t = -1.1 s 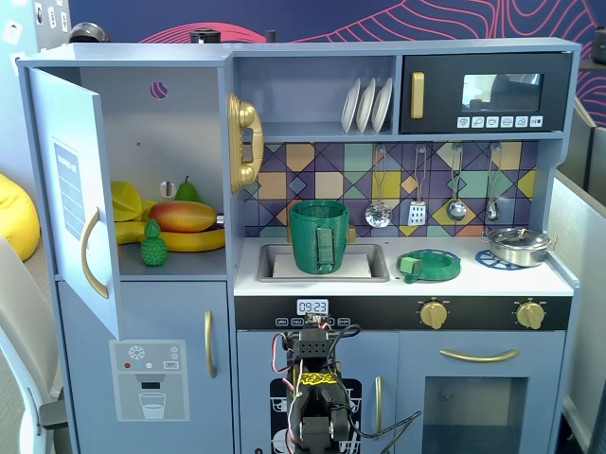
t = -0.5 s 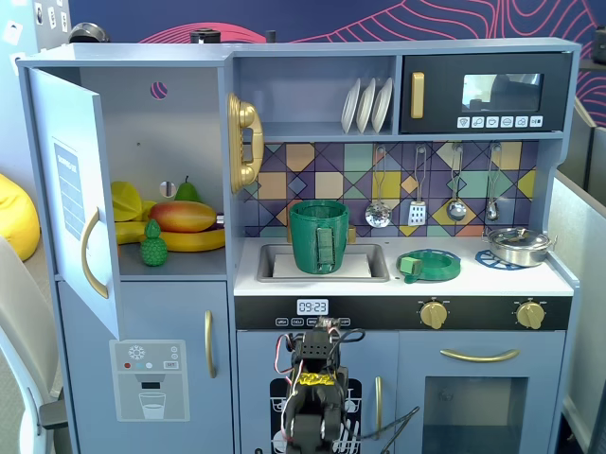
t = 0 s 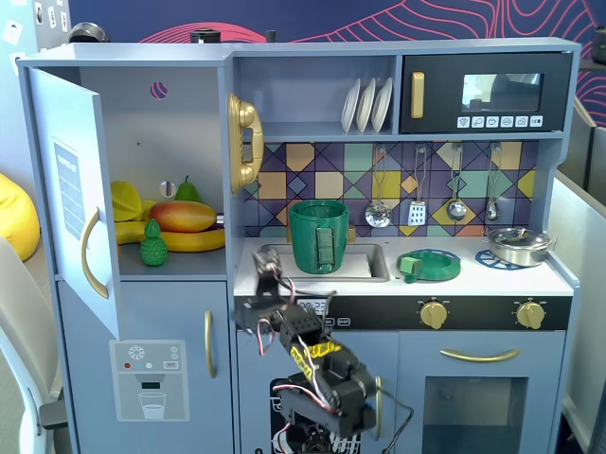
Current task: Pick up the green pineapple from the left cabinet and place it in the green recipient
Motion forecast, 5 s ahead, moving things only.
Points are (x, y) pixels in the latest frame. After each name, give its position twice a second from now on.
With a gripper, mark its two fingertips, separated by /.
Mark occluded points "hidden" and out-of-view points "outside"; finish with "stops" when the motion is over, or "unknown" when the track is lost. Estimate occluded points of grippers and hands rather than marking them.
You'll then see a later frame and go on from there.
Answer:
green toy pineapple: (153, 244) (153, 244) (153, 244) (153, 244) (153, 244) (159, 239) (173, 227) (238, 207) (299, 193) hidden hidden
gripper: (248, 298)/(249, 307) (213, 248)/(215, 287) (195, 239)/(198, 280) (178, 232)/(183, 271) (170, 232)/(175, 271) (156, 230)/(161, 251) (167, 216)/(171, 224) (234, 194)/(238, 202) (311, 177)/(313, 186) (324, 167)/(326, 198) (320, 198)/(322, 237)

